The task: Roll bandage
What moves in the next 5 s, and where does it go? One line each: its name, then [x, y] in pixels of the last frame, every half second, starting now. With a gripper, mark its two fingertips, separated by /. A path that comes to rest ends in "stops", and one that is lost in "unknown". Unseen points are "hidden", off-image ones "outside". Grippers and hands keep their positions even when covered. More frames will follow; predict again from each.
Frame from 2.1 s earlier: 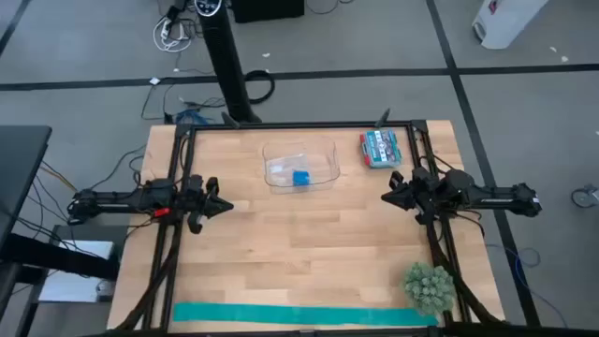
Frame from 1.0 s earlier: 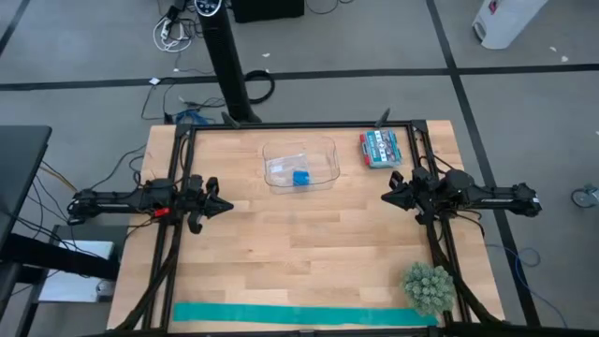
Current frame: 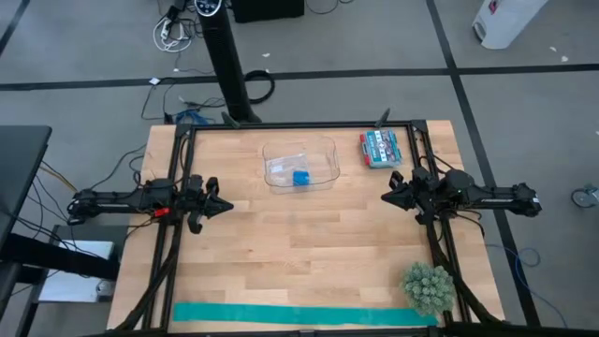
robot's left gripper: [234, 208]/[233, 209] [234, 208]/[233, 209] [234, 208]/[233, 209] [234, 208]/[233, 209] [234, 208]/[233, 209] [235, 204]/[235, 205] [229, 180]/[229, 181] [214, 170]/[214, 171] [213, 170]/[212, 170] [209, 160]/[208, 161] [220, 174]/[220, 175]
robot's right gripper: [381, 197]/[381, 197] [381, 197]/[381, 197] [381, 197]/[381, 197] [391, 182]/[391, 181] [405, 170]/[405, 170] [383, 162]/[383, 162] [339, 154]/[339, 154] [324, 159]/[324, 159] [324, 158]/[324, 158] [320, 155]/[320, 155] [300, 169]/[300, 169]

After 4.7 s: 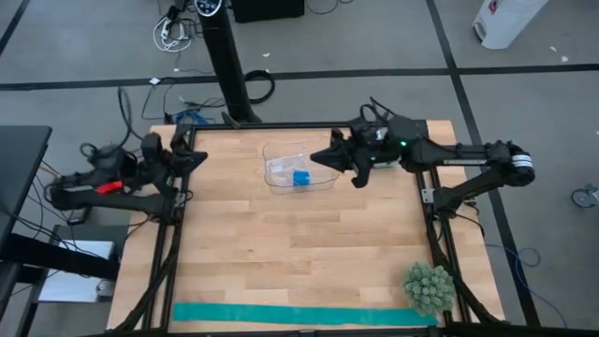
robot's left gripper: [211, 156]/[211, 157] [222, 193]/[222, 194] [218, 233]/[217, 234] [208, 253]/[207, 254] [193, 275]/[192, 276] [182, 297]/[182, 298] [174, 313]/[174, 314] [171, 313]/[171, 315] [170, 312]/[170, 313] [175, 309]/[175, 310] [181, 296]/[181, 297]
robot's right gripper: [309, 157]/[309, 157] [300, 182]/[300, 182] [303, 188]/[303, 188] [303, 191]/[303, 191] [302, 190]/[302, 190] [302, 190]/[302, 190] [302, 190]/[302, 190] [302, 189]/[302, 189] [302, 188]/[302, 188] [302, 187]/[302, 187] [301, 182]/[301, 182]

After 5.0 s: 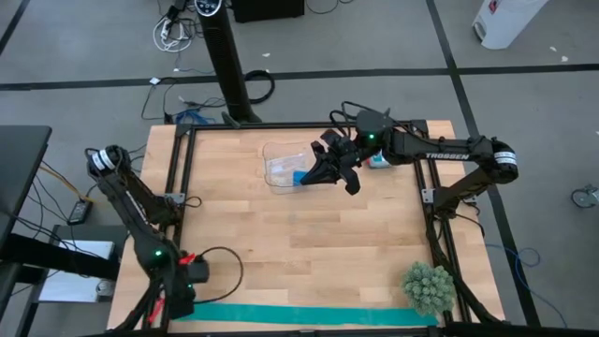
robot's left gripper: [181, 296]/[181, 297] [177, 292]/[177, 293] [191, 304]/[190, 305] [190, 313]/[190, 314] [189, 316]/[189, 317] [177, 315]/[177, 317] [165, 313]/[165, 314] [172, 311]/[171, 312] [170, 314]/[170, 316] [202, 321]/[201, 322] [214, 304]/[214, 305]

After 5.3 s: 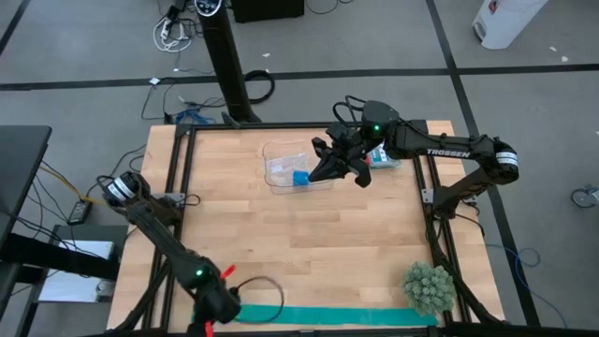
teal bandage strip: [305, 315] [305, 315] [308, 314] [313, 312] [318, 310] stops
robot's left gripper: [203, 329]/[203, 330] outside [192, 332]/[192, 333] [220, 284]/[220, 285] [223, 278]/[223, 279] [203, 295]/[203, 297] [199, 290]/[199, 291] [204, 284]/[205, 285] [221, 266]/[222, 267] [239, 249]/[239, 250] [249, 235]/[249, 236]
robot's right gripper: [310, 179]/[310, 179] [310, 176]/[310, 176] [310, 176]/[310, 176] [310, 175]/[310, 175] [309, 175]/[309, 175] [309, 174]/[309, 174] [309, 174]/[309, 174] [310, 171]/[310, 171] [310, 163]/[310, 163] [310, 158]/[310, 158] [311, 156]/[311, 156]

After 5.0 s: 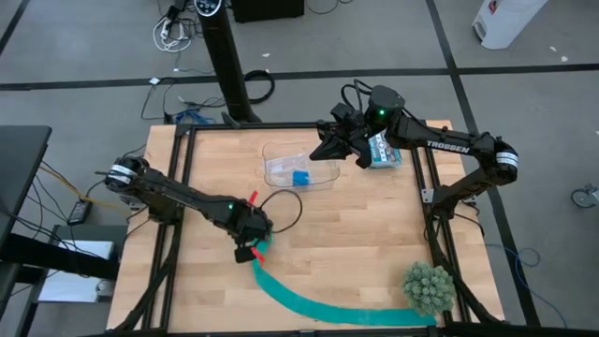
robot's left gripper: [249, 235]/[249, 236] [259, 241]/[259, 242] [256, 239]/[257, 241] [251, 235]/[255, 241] [256, 233]/[260, 240] [264, 231]/[268, 238] [270, 229]/[273, 237] [272, 230]/[273, 238] [267, 239]/[266, 248] [268, 228]/[269, 235] [256, 210]/[258, 217]
robot's right gripper: [311, 156]/[311, 156] [316, 145]/[316, 145] [322, 150]/[322, 150] [323, 151]/[323, 151] [322, 150]/[322, 150] [322, 150]/[322, 150] [321, 149]/[321, 149] [318, 150]/[318, 150] [318, 175]/[318, 175] [321, 200]/[321, 199] [302, 219]/[300, 214]

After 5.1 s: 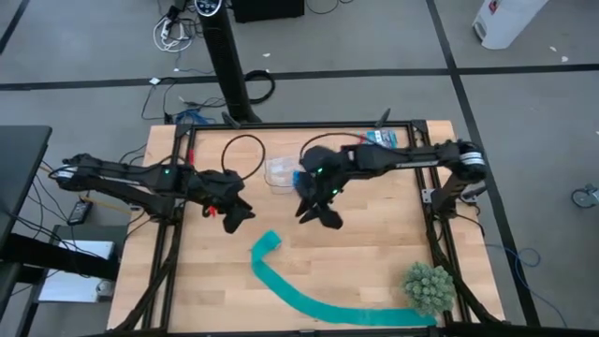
robot's left gripper: [252, 209]/[255, 216] [245, 216]/[248, 223] [235, 220]/[238, 227] [232, 224]/[235, 231] stops
robot's right gripper: [300, 224]/[297, 218] [288, 240]/[282, 229] [278, 251]/[270, 236] [276, 250]/[266, 234] [275, 247]/[265, 230] [276, 244]/[266, 228] [277, 244]/[267, 229] [278, 248]/[268, 232] [282, 251]/[273, 235] [276, 245]/[269, 227] [266, 240]/[261, 221]

